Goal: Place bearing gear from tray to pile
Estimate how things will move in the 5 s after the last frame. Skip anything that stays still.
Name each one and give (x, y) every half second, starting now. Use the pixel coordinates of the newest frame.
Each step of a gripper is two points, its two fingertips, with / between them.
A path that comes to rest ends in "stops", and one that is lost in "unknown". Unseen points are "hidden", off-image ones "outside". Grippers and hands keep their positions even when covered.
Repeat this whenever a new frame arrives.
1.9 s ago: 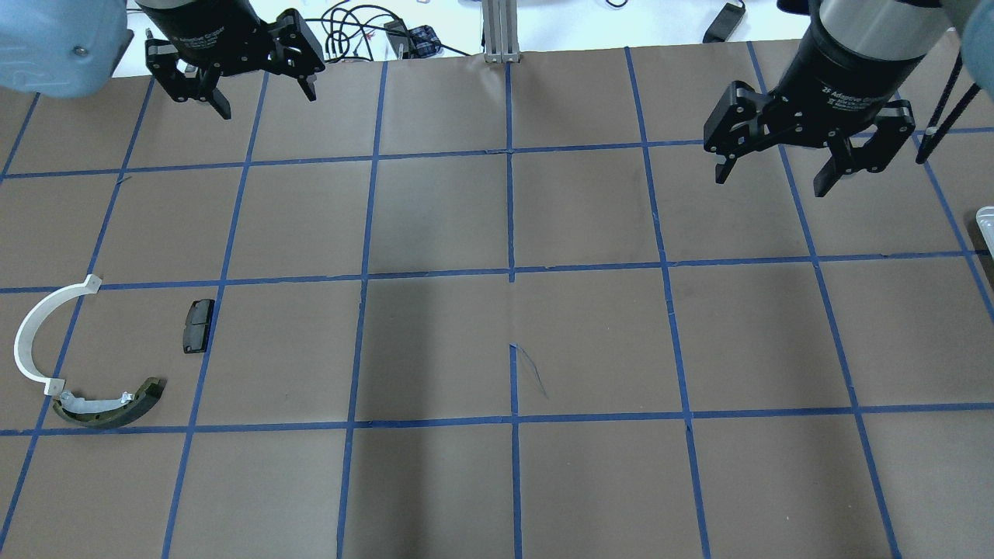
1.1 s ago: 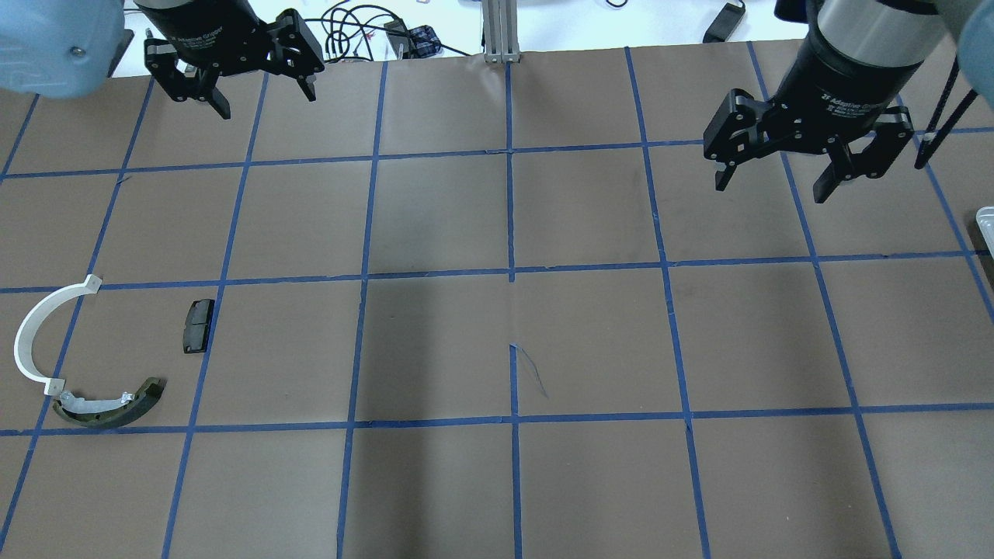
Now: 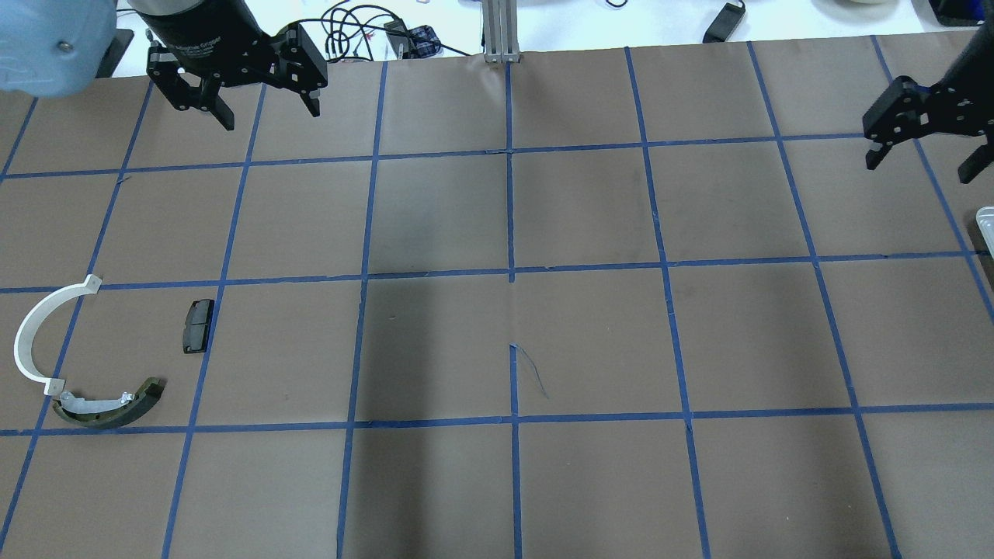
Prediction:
robot's right gripper: (873, 162)/(961, 175) (977, 169)/outside outside outside outside outside outside outside outside outside outside

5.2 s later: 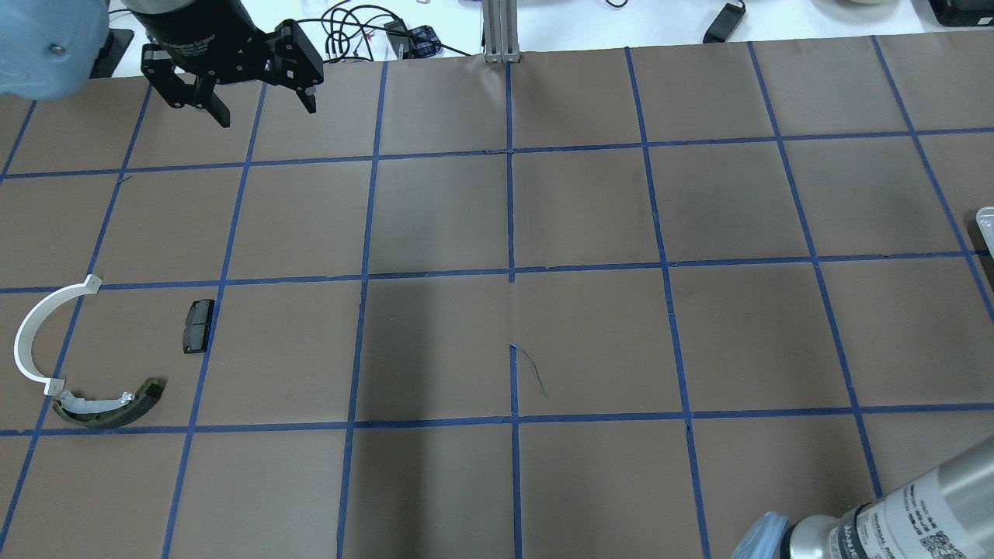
small black bearing gear: hidden (923, 154) (723, 173) (629, 206) (566, 243) (506, 279) (500, 306) stops
robot's left gripper: (231, 120)/(310, 107) (231, 120)/(309, 107) (231, 121)/(309, 108) (232, 121)/(310, 108) (230, 120)/(309, 107) (241, 121)/(315, 106) (280, 165)/(346, 153) (362, 219)/(420, 206) (441, 269)/(495, 255) (468, 301)/(521, 291) (473, 313)/(521, 306)
robot's right gripper: outside (897, 148)/(914, 148) (711, 167)/(727, 167) (593, 216)/(608, 215) (531, 255)/(546, 255) (500, 283)/(514, 283) (494, 302)/(521, 301) (549, 253)/(606, 253) (722, 206)/(785, 210) (894, 213)/(961, 216) outside

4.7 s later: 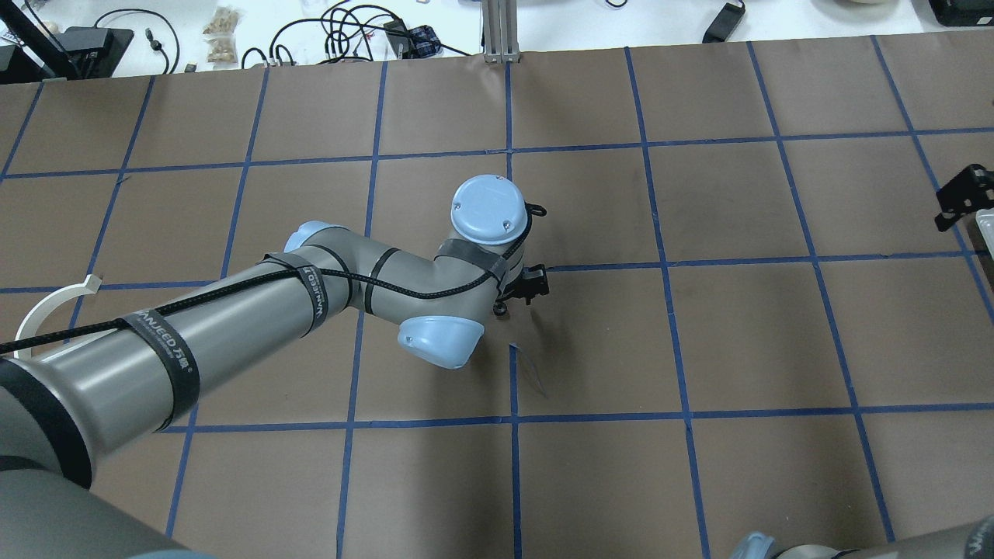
small black bearing gear: (500, 307) (500, 307) hidden hidden hidden hidden hidden (168, 320) stops
robot's left gripper: (469, 307)/(523, 298) (479, 314)/(517, 308) (487, 300)/(504, 298) (410, 243)/(429, 242) (268, 228)/(288, 227) (150, 280)/(170, 278) (145, 305)/(164, 303) (143, 312)/(176, 308) (120, 271)/(184, 264) (168, 189)/(247, 181) (241, 184)/(322, 180)
robot's right gripper: (947, 223)/outside outside outside outside outside outside outside outside outside (951, 202)/(966, 201) (821, 221)/(837, 222)

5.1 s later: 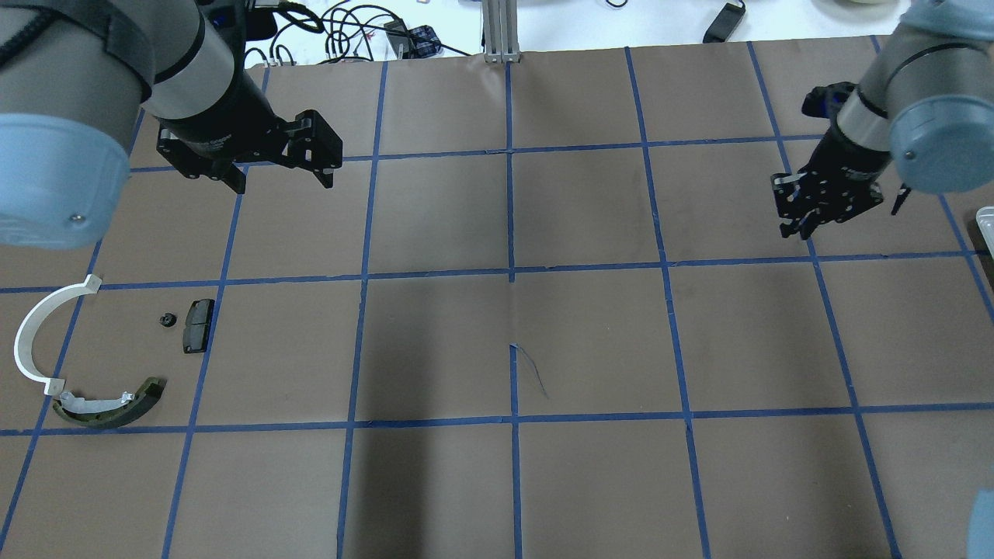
robot's left gripper: (247, 186)/(326, 181) (255, 188)/(333, 182) (255, 190)/(333, 184) (257, 193)/(334, 186) (264, 198)/(340, 191) (305, 219)/(376, 208) (408, 263)/(472, 250) (472, 310)/(529, 303) (493, 317)/(544, 312) (509, 314)/(529, 312) (512, 295)/(531, 293)
robot's right gripper: (797, 229)/(812, 230) (672, 255)/(686, 258) (571, 284)/(585, 287) (515, 308)/(527, 311) (505, 313)/(528, 317) (511, 281)/(567, 290) (613, 233)/(675, 244) (704, 228)/(776, 241) (746, 191)/(830, 206) (722, 173)/(807, 186) (707, 176)/(790, 187)

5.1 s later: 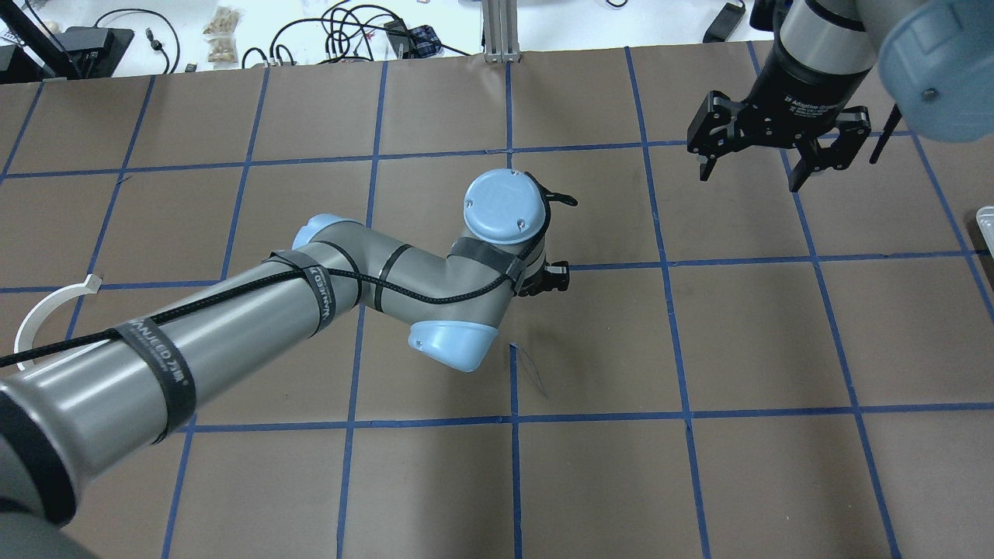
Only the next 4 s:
robot's left gripper: (512, 288)/(531, 287) (415, 240)/(435, 237) (233, 246)/(253, 245) (139, 281)/(158, 278) (131, 309)/(150, 305) (116, 309)/(156, 301) (111, 243)/(174, 236) (135, 175)/(213, 164) (198, 157)/(280, 151)
robot's right gripper: (708, 172)/(790, 182) (721, 159)/(807, 167) (716, 182)/(804, 192) (712, 197)/(801, 209) (714, 191)/(802, 202) (712, 187)/(801, 198) (711, 206)/(800, 216) stops

